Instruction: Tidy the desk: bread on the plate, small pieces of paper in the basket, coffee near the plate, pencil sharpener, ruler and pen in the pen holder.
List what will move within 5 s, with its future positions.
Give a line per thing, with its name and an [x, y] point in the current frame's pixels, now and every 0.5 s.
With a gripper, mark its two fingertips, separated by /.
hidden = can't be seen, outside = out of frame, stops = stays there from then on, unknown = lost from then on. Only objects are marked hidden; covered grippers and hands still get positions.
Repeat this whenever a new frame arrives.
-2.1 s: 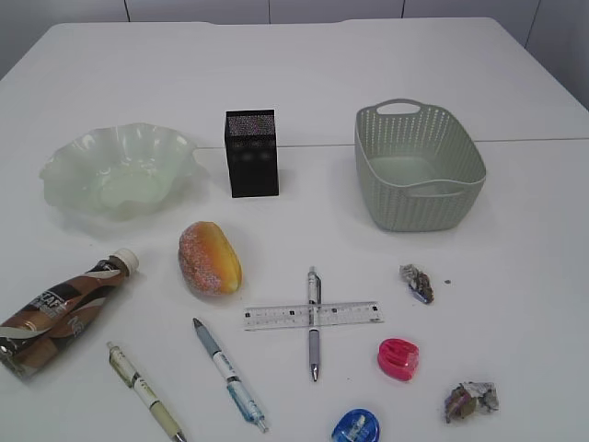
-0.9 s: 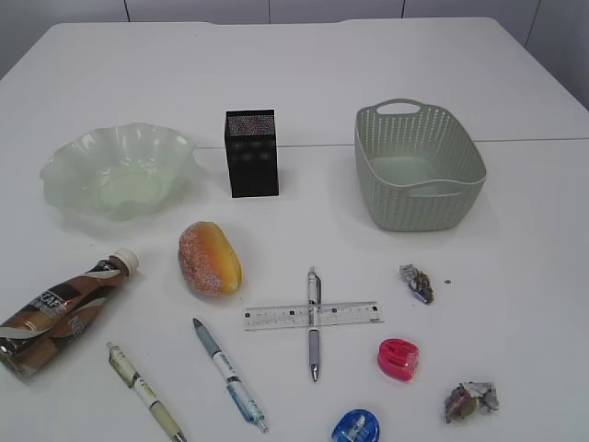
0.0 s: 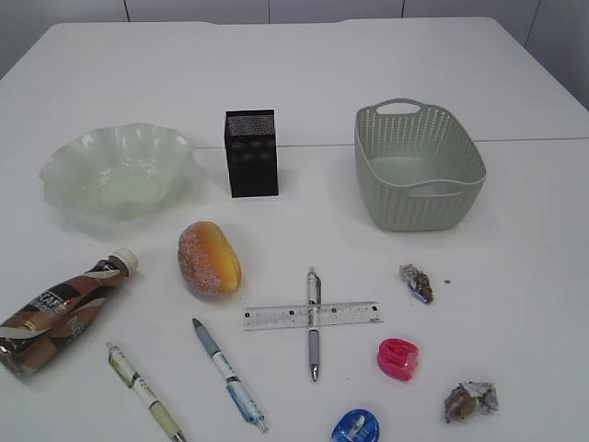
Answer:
sugared bread roll: [209, 258] [209, 258] [209, 258] [209, 258] [209, 258] [209, 258] [209, 258] [217, 262] [214, 252] [172, 124] [101, 122]
robot's left gripper: outside outside outside/[28, 76] [190, 171]/[220, 161] [185, 216]/[231, 192] [181, 232]/[228, 211] [181, 263]/[228, 243] [202, 266]/[232, 253] [206, 251]/[226, 242] [156, 128]/[175, 117] [73, 111]/[91, 100]

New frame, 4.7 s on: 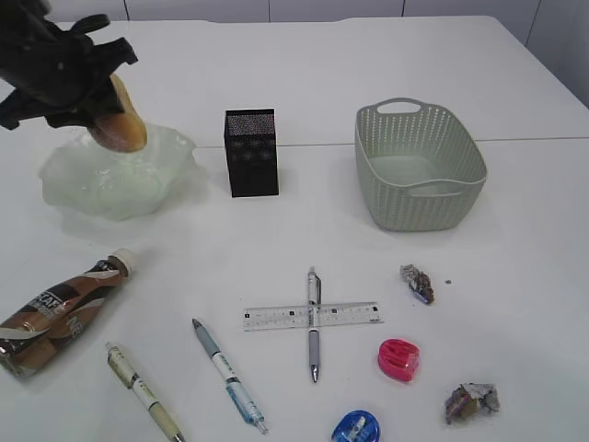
sugared bread roll: [114, 115] [92, 128] [104, 149] [116, 168] [132, 164] stops
robot's left gripper: [106, 120]/[125, 109] [83, 132]/[102, 121] [85, 150]/[117, 134] [76, 157]/[117, 137] [35, 157]/[84, 157] outside/[25, 225] outside outside outside outside outside
robot's right gripper: outside outside outside outside outside [587, 290]/outside [542, 221]/[579, 220] [437, 240]/[468, 230] [404, 273]/[437, 259] [400, 288]/[433, 274] [401, 294]/[432, 280]

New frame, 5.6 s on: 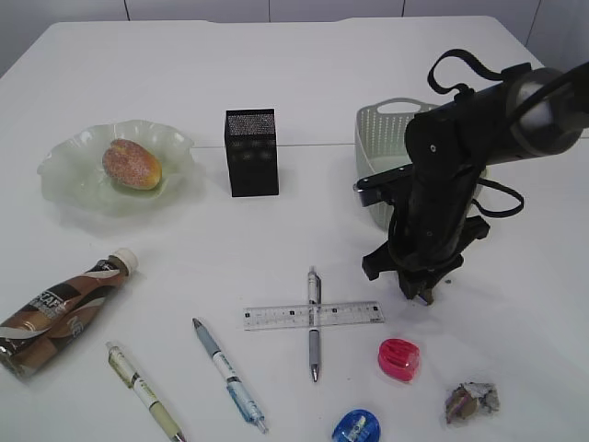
small crumpled paper: [420, 287] [418, 214] [425, 172] [418, 161] [395, 181] stops
robot's right gripper: [408, 292]/[422, 285] [410, 243]/[418, 240] [425, 100]/[435, 99] [416, 137]/[464, 126] [448, 147]/[497, 137] [496, 212]/[551, 202] [488, 390]/[543, 370] [457, 402]/[511, 388] [443, 414]/[494, 400] [439, 413]/[487, 401] [455, 416]/[476, 411]

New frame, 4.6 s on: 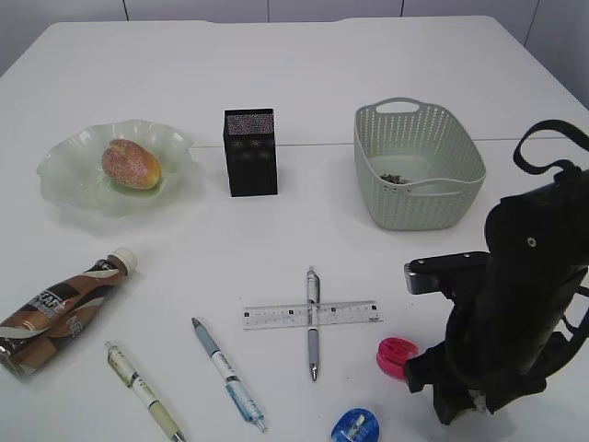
larger crumpled paper: [469, 401] [462, 396] [418, 220] [417, 158] [425, 192] hidden hidden hidden hidden hidden hidden
robot's left gripper: outside outside outside outside outside outside outside outside [14, 265]/[58, 296] [36, 285]/[76, 315] [52, 298]/[87, 325]
robot's right gripper: [443, 416]/[484, 405] [456, 414]/[475, 409] [411, 244]/[429, 241] [423, 119]/[440, 118] [399, 136]/[447, 135] [425, 172]/[467, 165] [460, 272]/[504, 255] [526, 346]/[574, 325] [524, 343]/[571, 322] stops

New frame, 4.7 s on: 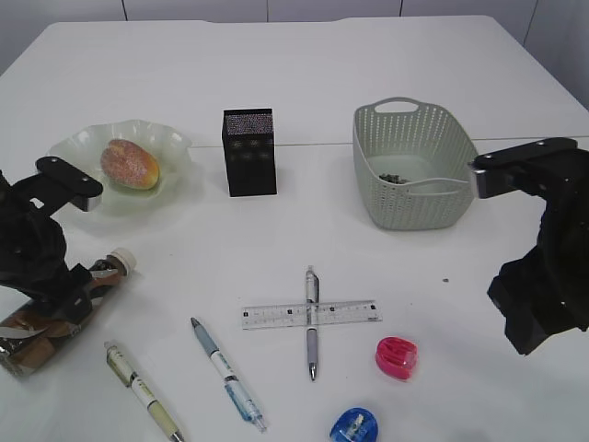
brown coffee bottle: [63, 313] [65, 311] [67, 309] [26, 235] [14, 170] [48, 162] [91, 169] [124, 157] [154, 181] [174, 195] [175, 194]
robot's left gripper: [46, 286]/[85, 315] [55, 299]/[84, 322] [64, 298]/[90, 314] [25, 226]/[60, 240] outside/[7, 182] [44, 176]/[81, 185] [69, 187]/[103, 197] [118, 161]/[148, 172] [161, 190]/[186, 200] [169, 204]/[193, 215] [168, 203]/[196, 215]
robot's right gripper: [523, 343]/[570, 321] [523, 343]/[570, 321] [521, 341]/[568, 320] [520, 340]/[568, 320] [524, 345]/[573, 324] [519, 349]/[568, 329] [514, 346]/[564, 327] [511, 342]/[560, 324] [507, 337]/[556, 320] stops

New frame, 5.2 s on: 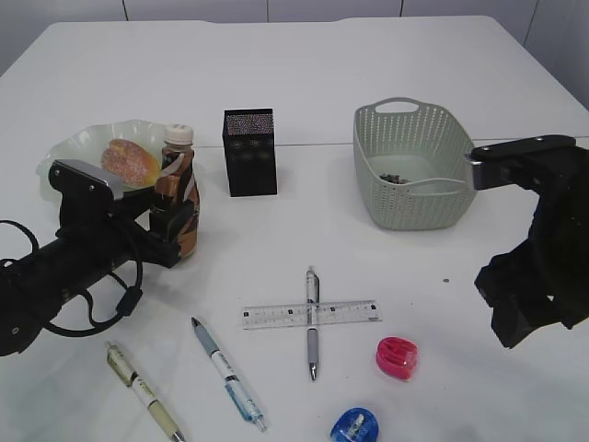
brown coffee bottle: [175, 194] [176, 195] [174, 197] [159, 215] stops
robot's left gripper: [168, 203]/[196, 215] [166, 202]/[197, 216] [165, 202]/[198, 217] [154, 195]/[193, 213] [141, 148]/[184, 169] [56, 67]/[109, 85] [1, 127]/[54, 134] outside outside outside outside
robot's right gripper: [507, 337]/[556, 320] [507, 336]/[556, 318] [507, 335]/[556, 318] [510, 334]/[559, 316] [510, 334]/[559, 316] [510, 334]/[558, 315] [500, 299]/[550, 282] [489, 279]/[539, 264] [423, 313]/[468, 295] [409, 363]/[431, 329] [390, 344]/[406, 307]

